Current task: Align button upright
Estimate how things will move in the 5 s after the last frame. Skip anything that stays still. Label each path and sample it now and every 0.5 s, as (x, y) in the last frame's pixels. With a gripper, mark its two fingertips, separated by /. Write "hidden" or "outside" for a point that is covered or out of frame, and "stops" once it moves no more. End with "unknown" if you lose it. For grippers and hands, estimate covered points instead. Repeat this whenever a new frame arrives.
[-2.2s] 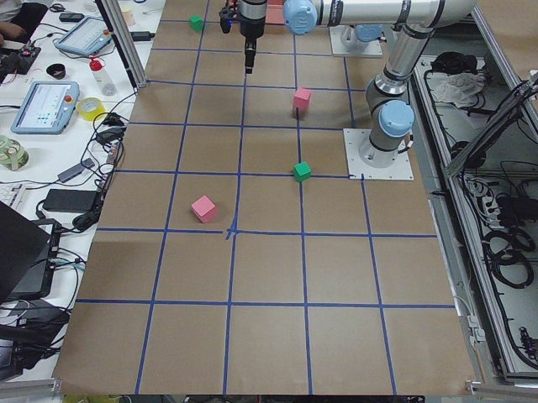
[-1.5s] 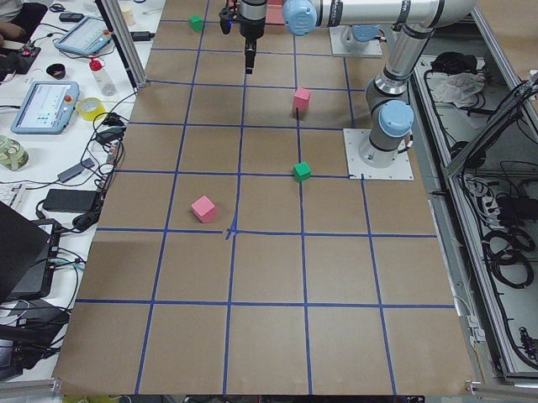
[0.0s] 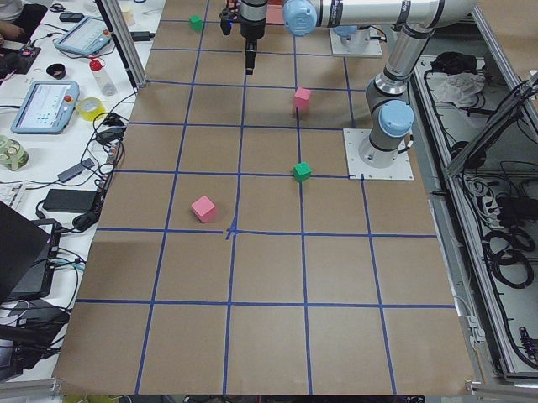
robot's right gripper: (252, 7)/outside (253, 12)/(255, 3) (255, 15)/(256, 7) (256, 16)/(256, 8) (253, 10)/(253, 6) outside outside (233, 22)/(233, 16) (241, 61)/(239, 55) (247, 87)/(244, 81) (249, 93)/(246, 88)

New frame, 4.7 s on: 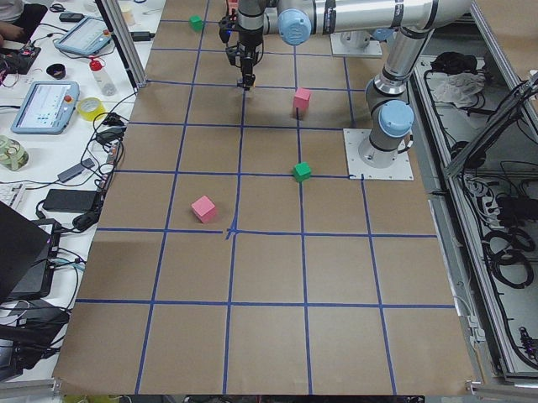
robot's left gripper: (249, 80)/(251, 62) (248, 78)/(250, 60) (248, 78)/(250, 60) (248, 79)/(250, 60) (249, 81)/(251, 63) (250, 84)/(252, 66) (244, 85)/(246, 67) (246, 90)/(246, 73) (246, 85)/(246, 68) (251, 87)/(250, 71) (251, 90)/(250, 75)
robot's right gripper: (248, 91)/(245, 86) (249, 94)/(246, 88) (252, 94)/(249, 88) (251, 90)/(244, 78) (243, 57)/(239, 45) (243, 23)/(242, 12) (243, 10)/outside (246, 3)/outside outside stops

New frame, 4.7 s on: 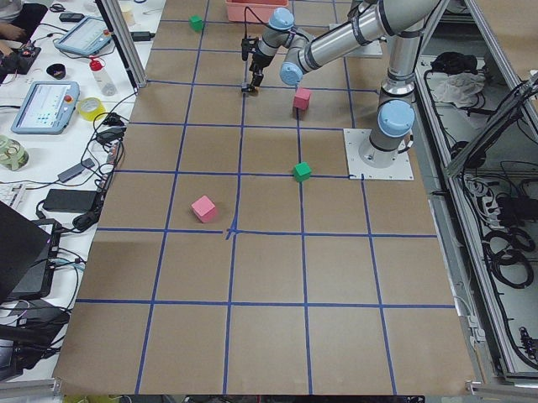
robot's left gripper: (251, 89)/(250, 73) (250, 91)/(249, 75) (253, 95)/(252, 80) (255, 95)/(253, 82) (252, 90)/(251, 84) (251, 83)/(249, 77) (255, 81)/(250, 76) (260, 72)/(254, 69) (266, 70)/(259, 68) (267, 75)/(261, 72) (269, 76)/(259, 73)

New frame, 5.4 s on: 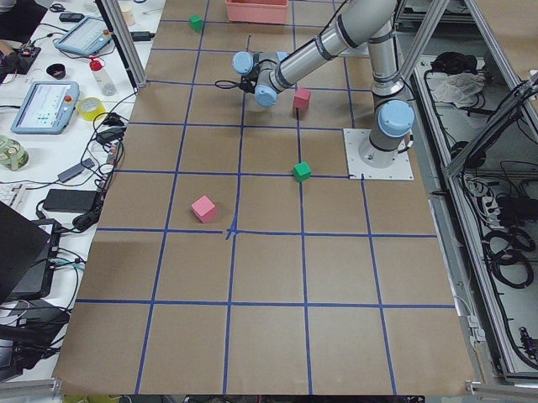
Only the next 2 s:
robot's left gripper: (270, 77)/(253, 71) (258, 72)/(240, 65) (252, 79)/(238, 66) (245, 83)/(240, 67) (246, 82)/(245, 66)
robot's right gripper: outside outside outside (249, 0)/outside (239, 13)/(244, 2)

